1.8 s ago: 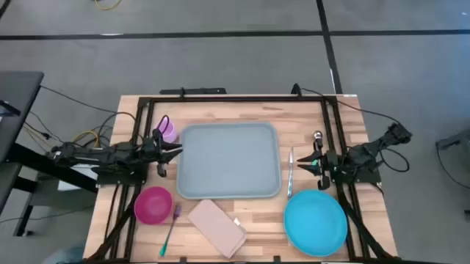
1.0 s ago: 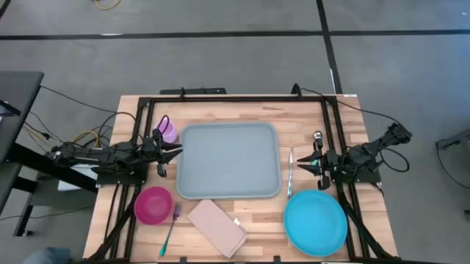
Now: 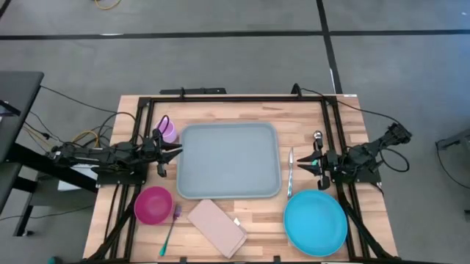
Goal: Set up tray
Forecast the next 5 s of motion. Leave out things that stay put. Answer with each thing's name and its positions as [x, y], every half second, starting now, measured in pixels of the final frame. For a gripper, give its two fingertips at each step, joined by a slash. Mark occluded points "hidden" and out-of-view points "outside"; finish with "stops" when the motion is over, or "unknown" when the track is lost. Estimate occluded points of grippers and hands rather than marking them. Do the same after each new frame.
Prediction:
robot's left gripper: [183, 147]/[183, 150] [183, 147]/[183, 150] [183, 147]/[183, 150] [183, 147]/[183, 150] [183, 147]/[183, 150] [183, 147]/[183, 150] [183, 150]/[183, 153] [175, 130]/[177, 132] [175, 130]/[177, 133] [181, 141]/[182, 144] [177, 133]/[179, 136]
robot's right gripper: [298, 165]/[297, 161] [298, 165]/[297, 161] [298, 165]/[297, 161] [298, 165]/[297, 161] [298, 165]/[297, 161] [298, 165]/[297, 161] [298, 165]/[297, 161] [297, 162]/[297, 159] [299, 158]/[299, 155] [305, 142]/[305, 138] [309, 144]/[309, 141]

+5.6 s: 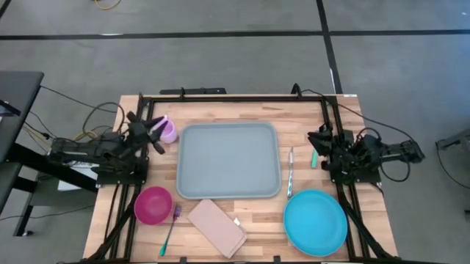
lilac cup: [167, 131] [167, 131] [167, 131] [167, 131] [167, 131] [166, 130] [165, 125] hidden [227, 136] [252, 135] [263, 135]
robot's left gripper: [165, 116]/[169, 120] [163, 115]/[169, 121] [168, 121]/[174, 127] [170, 125]/[175, 130] [168, 126]/[173, 131] [169, 128]/[172, 130] [169, 129]/[170, 131] [178, 130]/[178, 130] [226, 146]/[226, 146] [251, 148]/[251, 148] [256, 149]/[256, 149]

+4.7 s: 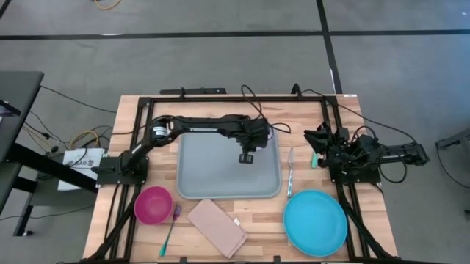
robot's left gripper: [255, 149]/[255, 149] [257, 148]/[256, 149] [257, 140]/[256, 144] [261, 130]/[260, 135] [240, 132]/[239, 138] [229, 127]/[229, 128] [194, 124]/[194, 125] [173, 172]/[173, 172] [178, 173]/[178, 174] [182, 171]/[182, 172] [183, 164]/[183, 165]
robot's right gripper: [305, 134]/[305, 131] [305, 134]/[305, 131] [305, 134]/[305, 131] [305, 134]/[305, 131] [305, 134]/[305, 131] [305, 135]/[305, 132] [305, 135]/[305, 132] [305, 135]/[305, 132] [305, 135]/[305, 132] [304, 133]/[304, 130] [296, 149]/[295, 145]

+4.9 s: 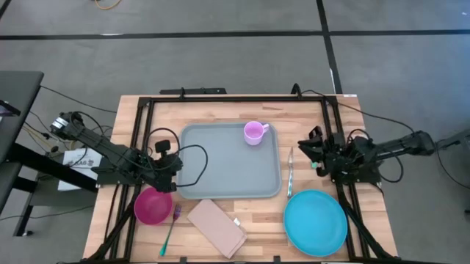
blue plate: [315, 223] [315, 223] [315, 223] [315, 222] [315, 221] [307, 221] [286, 220] [265, 219] [251, 209] [241, 191] [232, 174]
robot's right gripper: [299, 146]/[298, 143] [276, 162]/[275, 156] [300, 170]/[304, 163] [302, 189]/[304, 182] [300, 194]/[300, 189] [301, 196]/[302, 191] [295, 200]/[295, 199] [276, 199]/[276, 199] [249, 169]/[250, 168] [249, 160]/[249, 160] [250, 152]/[251, 152]

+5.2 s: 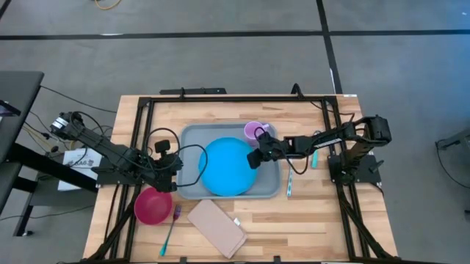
lilac cup: [255, 133] [255, 133] [255, 133] [255, 133] [255, 133] [256, 132] hidden hidden hidden [264, 128] [264, 128]
blue plate: [228, 166] [227, 168] [226, 169] [225, 169] [225, 169] [225, 169] [225, 169] [226, 168] [227, 168] [228, 168] [238, 167]
robot's right gripper: [249, 156]/[250, 155] [249, 158]/[251, 156] [248, 162]/[251, 159] [242, 148]/[243, 145] [236, 138]/[237, 137] [241, 134]/[241, 134] [255, 137]/[255, 137] [237, 150]/[237, 150] [242, 165]/[242, 165] [253, 163]/[253, 163] [267, 164]/[267, 164]

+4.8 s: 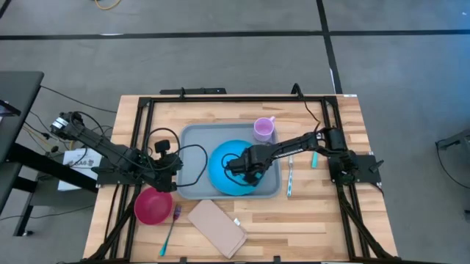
magenta bowl: [154, 205] [154, 205] [154, 205] [154, 205] [154, 205] [154, 205] [180, 198] [207, 191] [230, 178] [238, 168] [236, 166]
robot's left gripper: [183, 164]/[183, 165] [183, 164]/[183, 165] [184, 165]/[184, 166] [176, 184]/[175, 187] [163, 183]/[162, 190] [164, 185]/[161, 192] [165, 191]/[165, 192] [193, 175]/[193, 175] [232, 158]/[232, 158] [238, 151]/[238, 151] [238, 149]/[238, 152]
robot's right gripper: [263, 165]/[263, 165] [269, 164]/[269, 164] [262, 146]/[262, 146] [263, 142]/[263, 142] [268, 145]/[268, 145] [280, 154]/[280, 154] [278, 172]/[278, 172] [276, 174]/[276, 174] [277, 179]/[277, 179] stops

